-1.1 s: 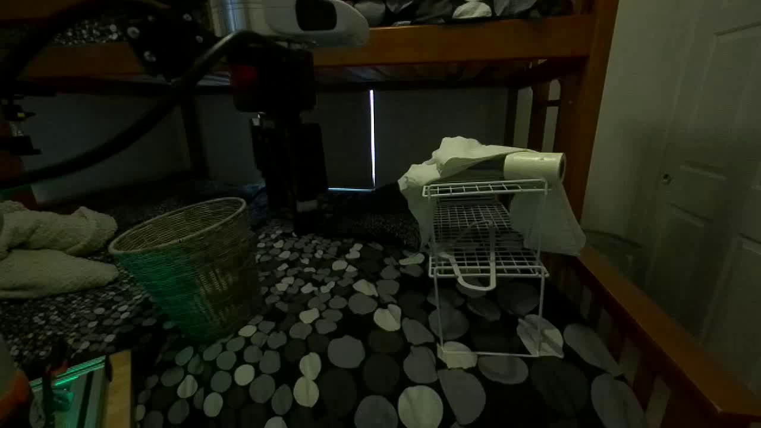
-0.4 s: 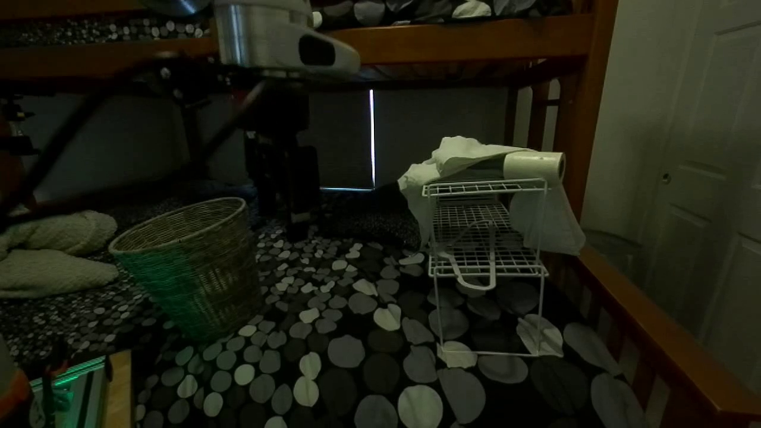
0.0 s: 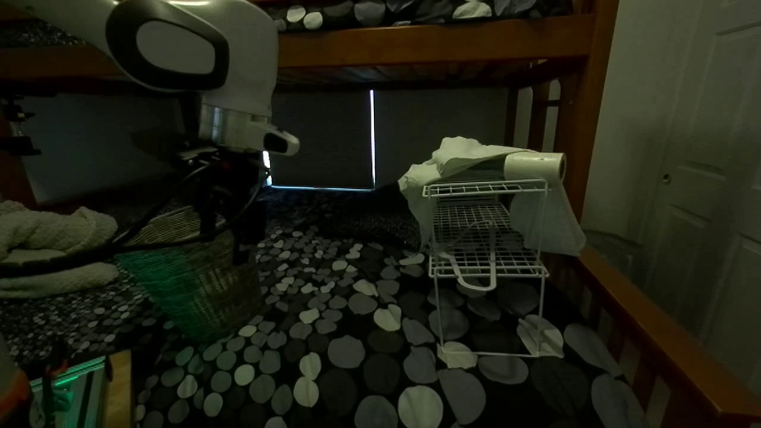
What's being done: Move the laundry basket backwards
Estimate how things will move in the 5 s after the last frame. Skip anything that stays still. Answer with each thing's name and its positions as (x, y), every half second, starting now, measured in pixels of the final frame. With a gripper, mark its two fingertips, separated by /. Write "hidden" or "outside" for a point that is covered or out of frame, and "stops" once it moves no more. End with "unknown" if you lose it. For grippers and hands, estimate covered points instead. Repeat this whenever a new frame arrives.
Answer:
woven laundry basket: (194, 267) (194, 267) (194, 267) (194, 267) (194, 267) (192, 262) (190, 252) (196, 231) (227, 202) (258, 191) (274, 184)
gripper: (241, 262)/(210, 242) (188, 227)/(146, 218) (201, 217)/(164, 208) (243, 201)/(217, 195) (252, 232)/(233, 224) (245, 245)/(233, 239) (233, 239)/(230, 237) (231, 216)/(228, 214) (245, 199)/(243, 197) (295, 182)/(293, 180) (285, 184)/(284, 181)

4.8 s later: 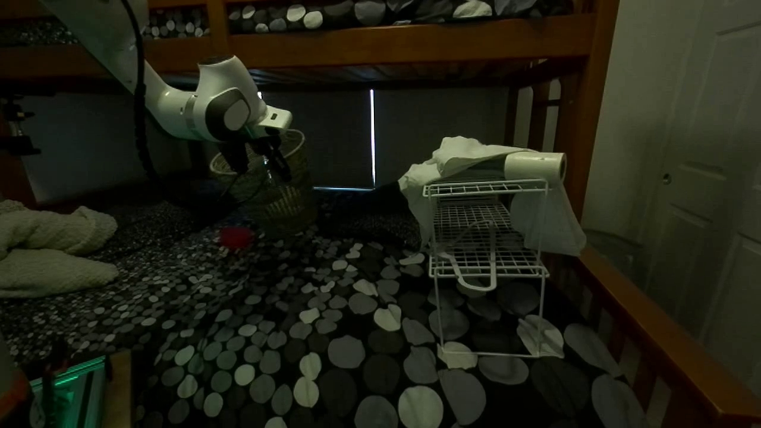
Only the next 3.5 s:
woven laundry basket: (266, 183) (285, 185) (317, 192) (286, 212) (290, 208) (299, 210) (297, 226) (295, 226)
gripper: (289, 179)/(288, 177) (296, 185)/(295, 183) (323, 185)/(323, 183) (287, 200)/(287, 199) (291, 191)/(291, 189) (288, 196)/(290, 194) (285, 183)/(290, 172) (259, 153)/(253, 132)

